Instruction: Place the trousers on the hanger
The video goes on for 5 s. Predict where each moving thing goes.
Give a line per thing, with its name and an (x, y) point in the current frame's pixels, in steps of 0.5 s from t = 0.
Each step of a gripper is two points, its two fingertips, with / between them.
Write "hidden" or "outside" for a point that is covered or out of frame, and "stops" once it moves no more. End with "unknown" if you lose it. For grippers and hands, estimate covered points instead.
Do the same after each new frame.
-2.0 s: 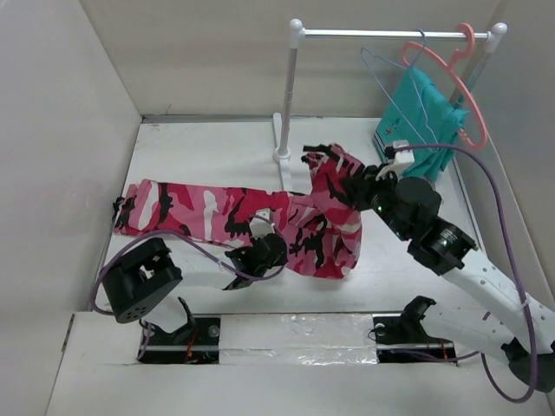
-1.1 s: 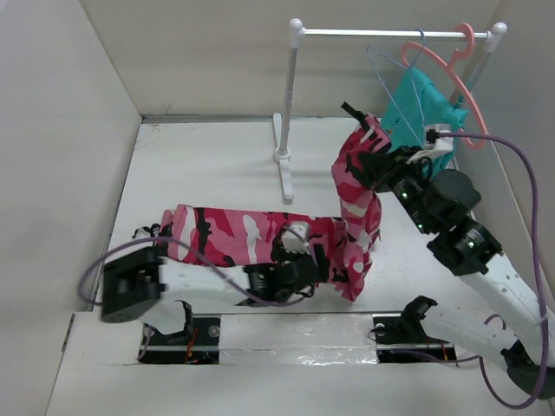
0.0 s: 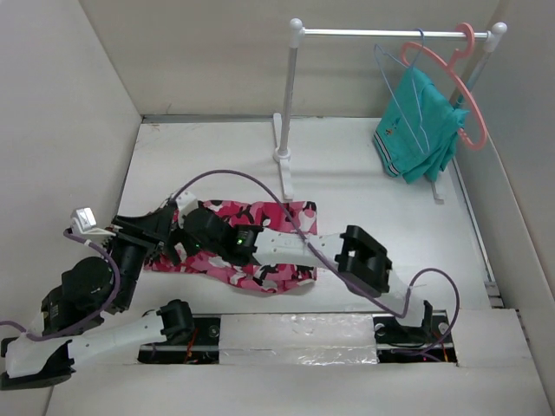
blue wire hanger: (408, 95) (404, 95) (405, 95) (404, 95) (403, 95) (405, 86) (410, 69) (394, 136) (358, 199) (356, 214) (356, 220)
robot's left gripper: (166, 212)/(173, 206) (230, 227)/(238, 225) (244, 235)/(250, 233) (269, 219)/(271, 219) (272, 209)/(275, 209) (273, 208)/(276, 209) (273, 210)/(277, 210) (276, 211)/(285, 214) (319, 205)/(332, 210) (353, 201)/(364, 206) (358, 194)/(365, 197)
robot's right gripper: (165, 245)/(188, 227) (274, 239)/(274, 239) (317, 267)/(317, 267) (344, 209)/(344, 209) (424, 92)/(451, 92) (400, 120)/(403, 120) (410, 111)/(410, 111) (394, 170)/(394, 170) (363, 236)/(363, 236) (356, 248)/(356, 248) (354, 253)/(354, 253)

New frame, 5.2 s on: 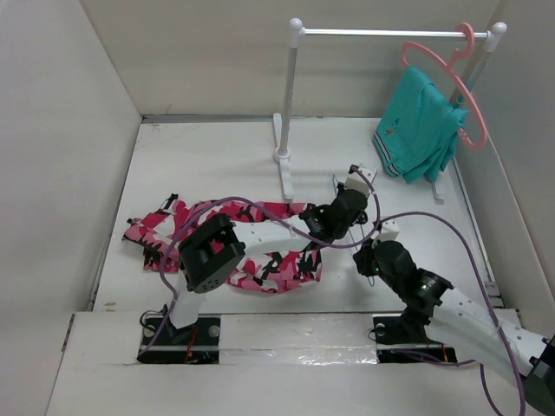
pink camouflage trousers: (230, 243) (230, 243) (230, 243) (230, 243) (256, 240) (291, 235) (307, 231) (310, 235) (311, 235) (316, 238) (322, 246)
blue wire hanger: (356, 223) (327, 244) (324, 247) (321, 248) (316, 246) (309, 244) (301, 245) (304, 246) (311, 243) (316, 238) (327, 237)
robot's left gripper: (359, 196)/(362, 197) (321, 220)/(324, 221) (309, 228)/(312, 228) (305, 227)/(307, 227) (305, 218)/(308, 218) (300, 225)/(302, 226) (286, 223)/(288, 223) (300, 222)/(303, 223) (311, 216)/(313, 217) (309, 200)/(312, 201) (328, 202)/(330, 203)
robot's right gripper: (353, 255)/(357, 254) (355, 246)/(357, 245) (322, 250)/(331, 247) (305, 251)/(316, 247) (322, 244)/(322, 244) (366, 226)/(366, 226) (388, 218)/(388, 218) (384, 225)/(384, 225) (379, 227)/(387, 227) (376, 209)/(376, 209) (341, 236)/(348, 228)

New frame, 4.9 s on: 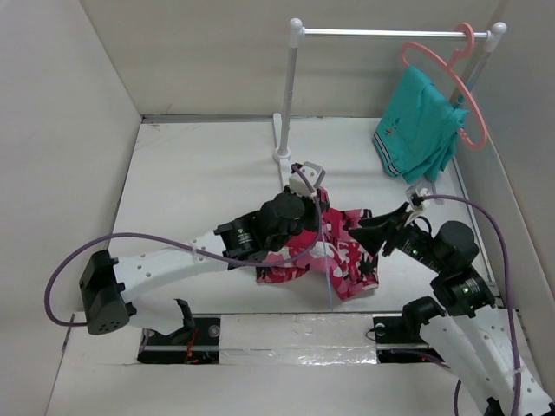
pink camouflage trousers: (321, 245) (324, 248) (324, 245) (315, 234) (304, 223) (342, 158) (344, 143) (343, 131) (355, 130) stops
blue wire hanger: (323, 238) (334, 235) (331, 231) (323, 218) (323, 202) (356, 123) (356, 104) (358, 90) (371, 91) (372, 94) (371, 95)
robot's left gripper: (323, 202)/(326, 203) (334, 201)/(337, 202) (331, 198)/(337, 201) (316, 159)/(352, 174) (261, 146)/(297, 151) (249, 198)/(276, 201) (250, 203)/(278, 207) stops
robot's right gripper: (349, 230)/(356, 222) (323, 251)/(328, 245) (316, 247)/(316, 247) (307, 230)/(307, 230) (312, 218)/(312, 218) (341, 133)/(341, 133) (343, 106)/(343, 106) (346, 93)/(346, 93) (360, 93)/(360, 93) (362, 97)/(369, 103) (372, 154)/(394, 149)

